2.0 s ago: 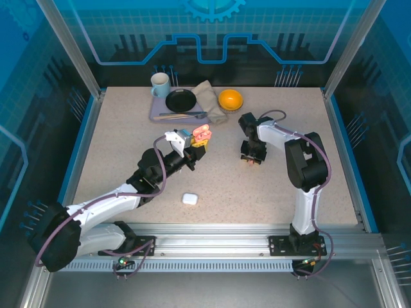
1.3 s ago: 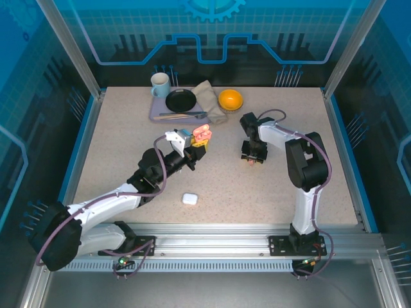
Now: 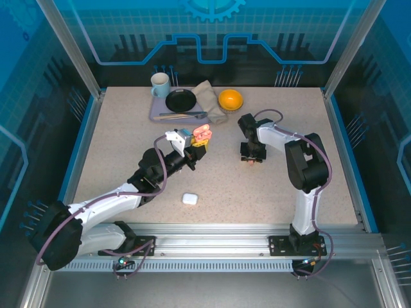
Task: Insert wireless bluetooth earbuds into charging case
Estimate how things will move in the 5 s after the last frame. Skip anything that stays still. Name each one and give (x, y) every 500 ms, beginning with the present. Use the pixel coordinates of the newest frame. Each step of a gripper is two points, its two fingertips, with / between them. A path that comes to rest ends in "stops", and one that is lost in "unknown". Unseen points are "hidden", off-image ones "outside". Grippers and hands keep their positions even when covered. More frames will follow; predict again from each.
pink charging case: (202, 133) (202, 133) (202, 133) (202, 133) (202, 133) (202, 133) (203, 132) (203, 132) (206, 132) (212, 129) (217, 124)
robot's left gripper: (203, 134)/(206, 136) (203, 134)/(206, 136) (203, 134)/(206, 136) (203, 134)/(206, 136) (203, 134)/(206, 136) (203, 134)/(206, 136) (204, 133)/(207, 135) (204, 133)/(207, 135) (206, 133)/(209, 135) (213, 130)/(216, 132) (219, 124)/(222, 126)
robot's right gripper: (249, 158)/(257, 159) (250, 160)/(257, 161) (249, 157)/(256, 158) (249, 158)/(257, 159) (249, 158)/(256, 159) (250, 158)/(255, 159) (252, 160)/(256, 161) (253, 158)/(258, 159) (252, 133)/(257, 135) (251, 107)/(257, 108) (240, 100)/(245, 99)

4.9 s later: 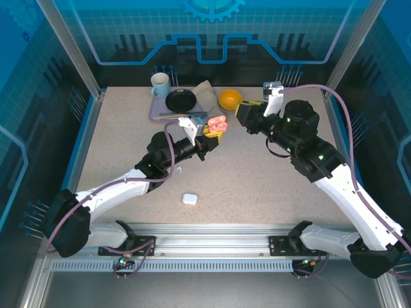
pink charging case: (217, 124) (219, 123) (221, 122) (221, 122) (222, 121) (222, 121) (223, 121) (223, 121) (224, 120) (225, 122) (226, 129)
robot's left gripper: (218, 125)/(221, 128) (223, 122)/(225, 124) (224, 122)/(227, 125) (224, 122)/(227, 125) (224, 122)/(227, 125) (224, 121)/(227, 124) (225, 121)/(227, 124) (225, 122)/(227, 125) (225, 121)/(227, 124) (225, 122)/(228, 125) (227, 129)/(230, 132)
robot's right gripper: (242, 100)/(247, 100) (234, 101)/(240, 99) (231, 107)/(236, 105) (231, 110)/(236, 108) (234, 108)/(238, 107) (234, 108)/(238, 106) (232, 111)/(236, 109) (231, 115)/(236, 113) (230, 114)/(244, 110) (235, 87)/(250, 87) (225, 109)/(237, 109)

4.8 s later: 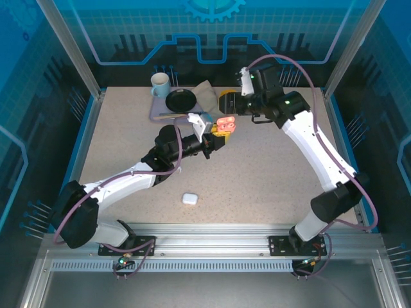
pink charging case: (225, 125) (227, 135) (244, 128) (247, 142) stops
white charging case: (189, 199) (189, 199) (189, 199) (189, 199) (189, 199) (189, 199) (189, 199) (189, 199) (189, 199) (205, 192) (222, 185)
robot's left gripper: (227, 126)/(229, 128) (228, 131)/(231, 134) (246, 129)/(249, 129) (251, 143)/(255, 141) (233, 140)/(246, 134) (181, 117)/(200, 107) (138, 142)/(152, 125) (128, 147)/(140, 127) (130, 150)/(141, 130) (132, 150)/(143, 130) (149, 147)/(160, 130)
robot's right gripper: (224, 100)/(238, 101) (232, 123)/(244, 123) (267, 139)/(279, 146) (272, 146)/(283, 153) (263, 150)/(277, 157) (224, 171)/(246, 175) (181, 180)/(203, 183) (182, 189)/(202, 192) (184, 193)/(200, 195) (188, 192)/(201, 194) (218, 177)/(230, 181)

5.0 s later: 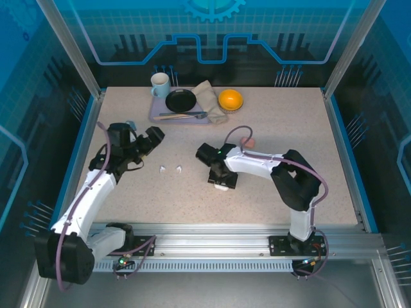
white charging case: (222, 185) (232, 166) (225, 157) (223, 156) (223, 155) (223, 154) (223, 153) (221, 151) (208, 144) stops
robot's left gripper: (148, 147)/(160, 129) (187, 163)/(199, 152) (209, 161)/(219, 156) (216, 155)/(224, 152) (220, 153)/(226, 150) (221, 151)/(226, 149) (223, 149)/(226, 148) (222, 149)/(225, 148) (208, 141)/(210, 140) stops
robot's right gripper: (218, 177)/(230, 181) (231, 156)/(241, 164) (225, 146)/(232, 157) (224, 144)/(229, 155) (223, 143)/(228, 155) (223, 143)/(228, 155) (224, 142)/(229, 154) (236, 127)/(242, 145) (232, 132)/(244, 139) (215, 138)/(225, 141) (224, 142)/(233, 146)

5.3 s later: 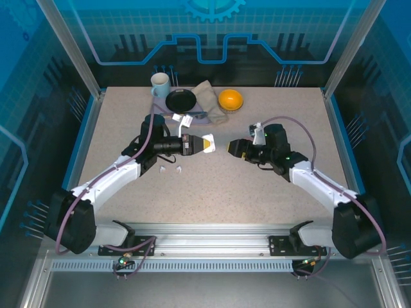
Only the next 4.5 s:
white charging case: (209, 143) (209, 142) (210, 141) (210, 141) (211, 141) (211, 140) (213, 137) (216, 132) (215, 144) (216, 148)
robot's left gripper: (208, 140)/(210, 140) (210, 139)/(212, 138) (211, 138)/(212, 137) (211, 138)/(212, 137) (211, 137)/(212, 136) (211, 138)/(213, 137) (210, 136)/(214, 134) (201, 128)/(211, 128) (204, 139)/(214, 140) (208, 148)/(214, 148)
robot's right gripper: (230, 144)/(238, 149) (223, 139)/(228, 141) (217, 137)/(221, 138) (216, 138)/(219, 139) (217, 140)/(220, 141) (216, 139)/(218, 140) (217, 138)/(217, 138) (226, 130)/(226, 130) (224, 138)/(224, 138) (225, 142)/(225, 142)

